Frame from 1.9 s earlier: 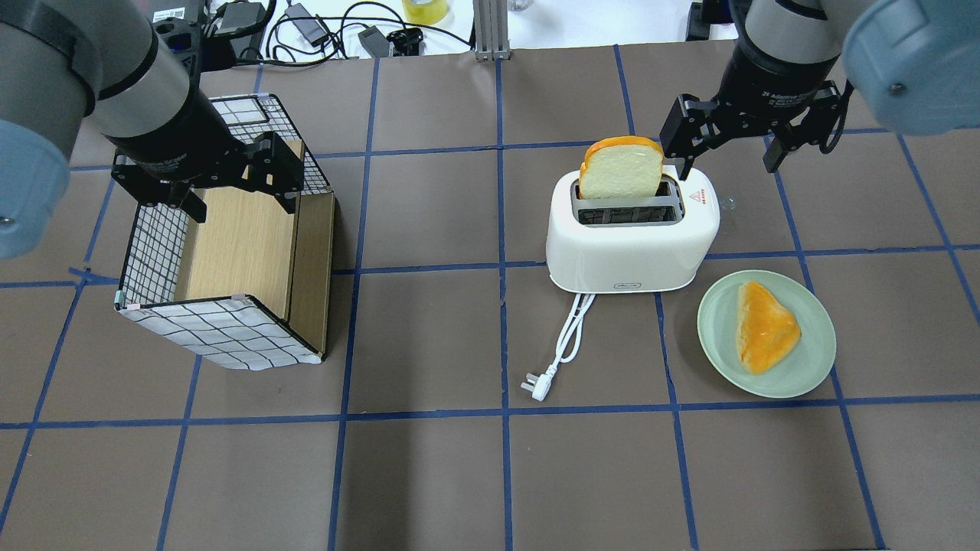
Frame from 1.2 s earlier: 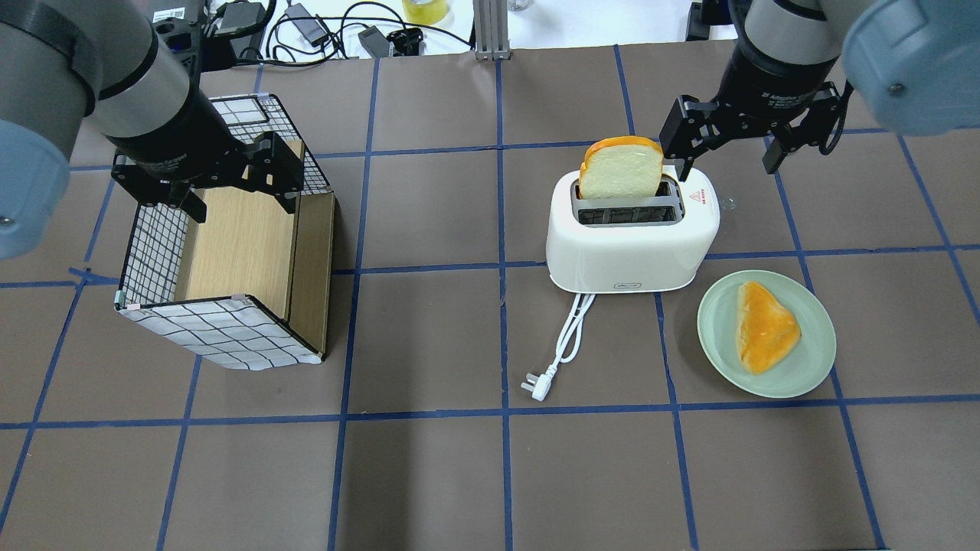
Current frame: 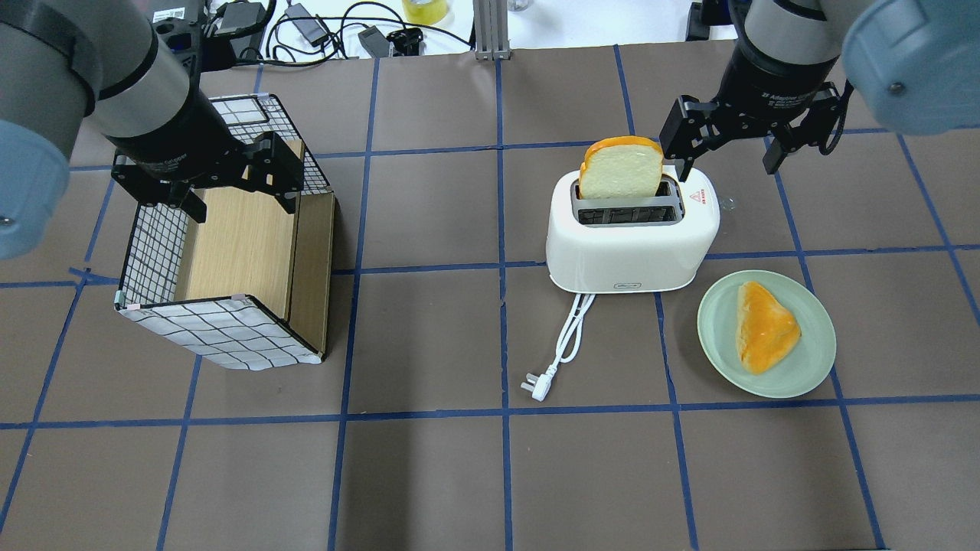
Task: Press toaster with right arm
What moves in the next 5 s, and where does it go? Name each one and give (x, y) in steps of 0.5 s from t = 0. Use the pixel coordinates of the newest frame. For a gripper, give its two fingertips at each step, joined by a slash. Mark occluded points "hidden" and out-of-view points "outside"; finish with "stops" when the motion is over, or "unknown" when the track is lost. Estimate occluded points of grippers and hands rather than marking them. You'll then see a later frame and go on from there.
robot's right gripper: (684, 175)/(765, 168) (721, 167)/(798, 156) (753, 145)/(813, 136) (757, 124)/(768, 124) (742, 125)/(743, 125) (745, 171)/(746, 171) (747, 185)/(748, 185) (729, 182)/(729, 182) (725, 186)/(726, 186) (724, 190)/(725, 190) (722, 193)/(723, 193)

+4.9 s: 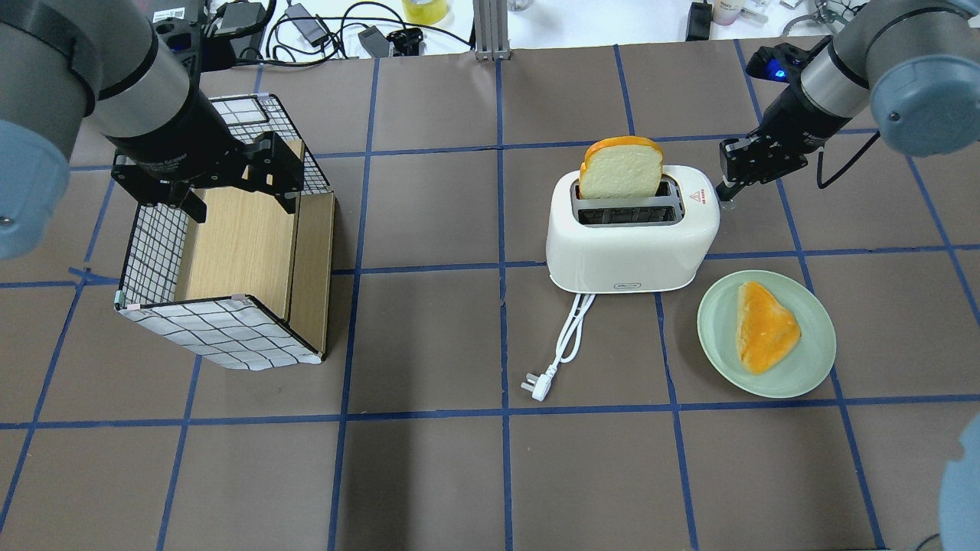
white bread slice with orange crust: (620, 175) (620, 175) (620, 175) (621, 185) (622, 194) (620, 198) (617, 203) (616, 199) (616, 189) (616, 181) (616, 180)
robot's right gripper: (722, 193)/(723, 193) (723, 192)/(723, 192) (725, 195)/(726, 195) (726, 202)/(727, 202) (722, 210)/(722, 210) (718, 215)/(718, 215) (713, 218)/(714, 218) (713, 219)/(713, 219) (731, 196)/(737, 196) (749, 173)/(773, 176) (790, 133)/(845, 134)

